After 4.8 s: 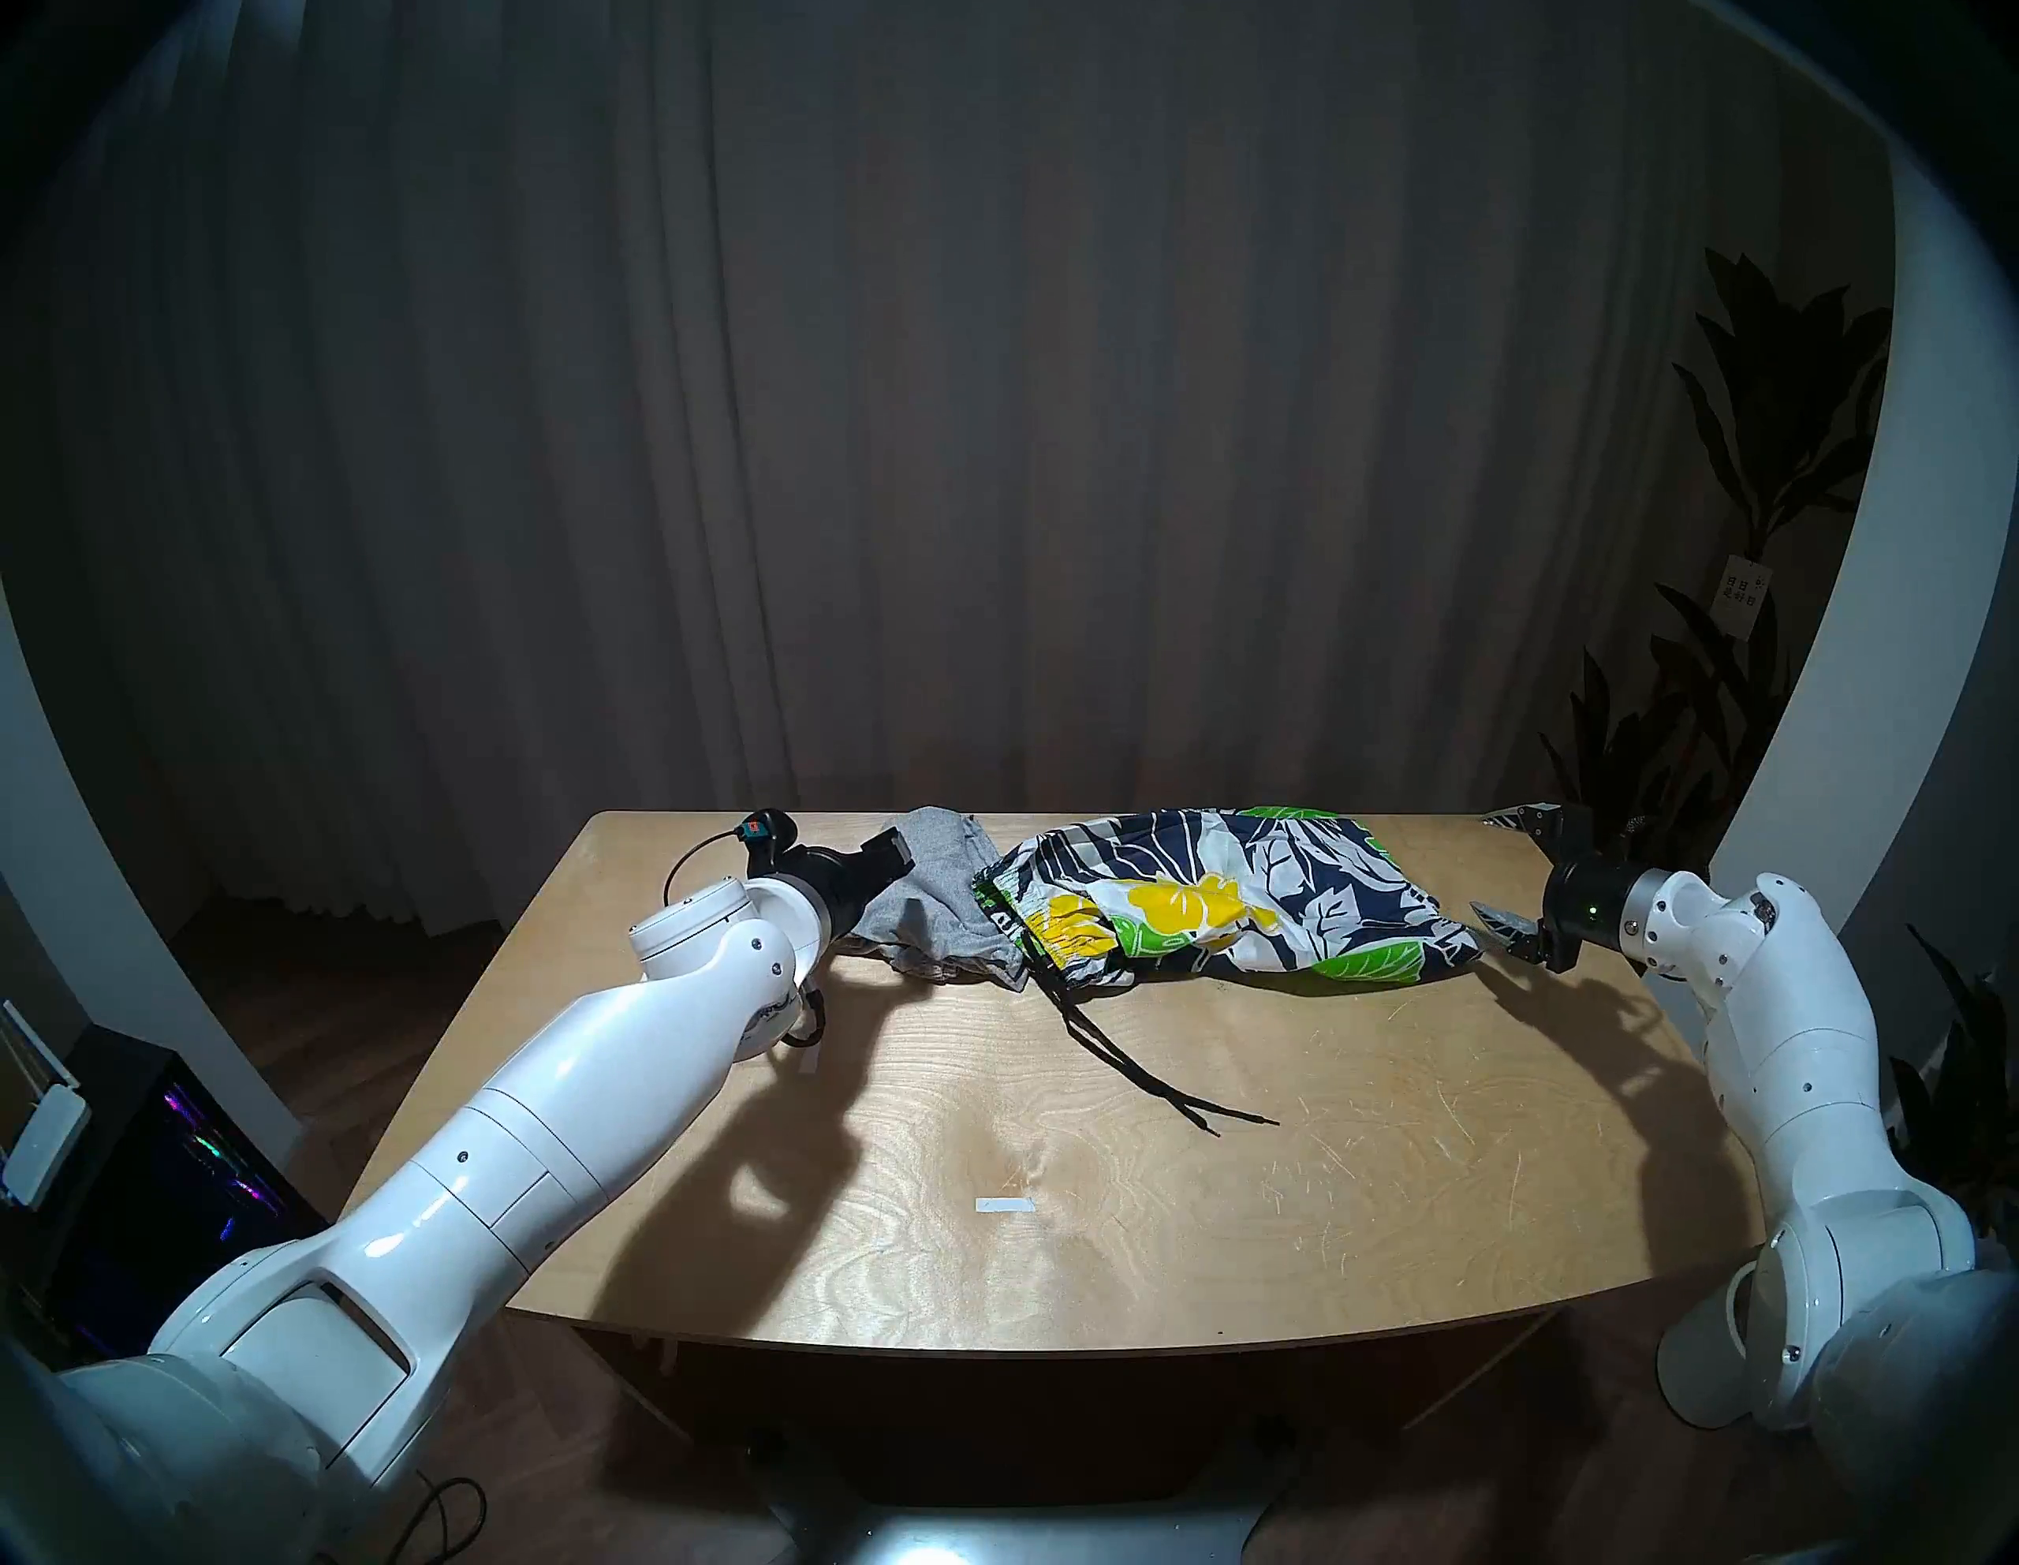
robot's left gripper: (833, 875)/(901, 844) (832, 884)/(900, 853) (821, 894)/(889, 863) (807, 901)/(876, 871) (791, 906)/(860, 877) (774, 901)/(842, 872) (749, 874)/(817, 842) (735, 854)/(801, 820) stops
robot's right gripper: (1472, 899)/(1479, 821) (1480, 937)/(1488, 860) (1446, 992)/(1454, 915) (1425, 986)/(1435, 909) (1421, 943)/(1434, 865) (1454, 948)/(1466, 870) (1452, 1001)/(1459, 923) (1477, 987)/(1487, 908) (1465, 1015)/(1477, 933) (1495, 1028)/(1506, 944) (1440, 1016)/(1444, 932)

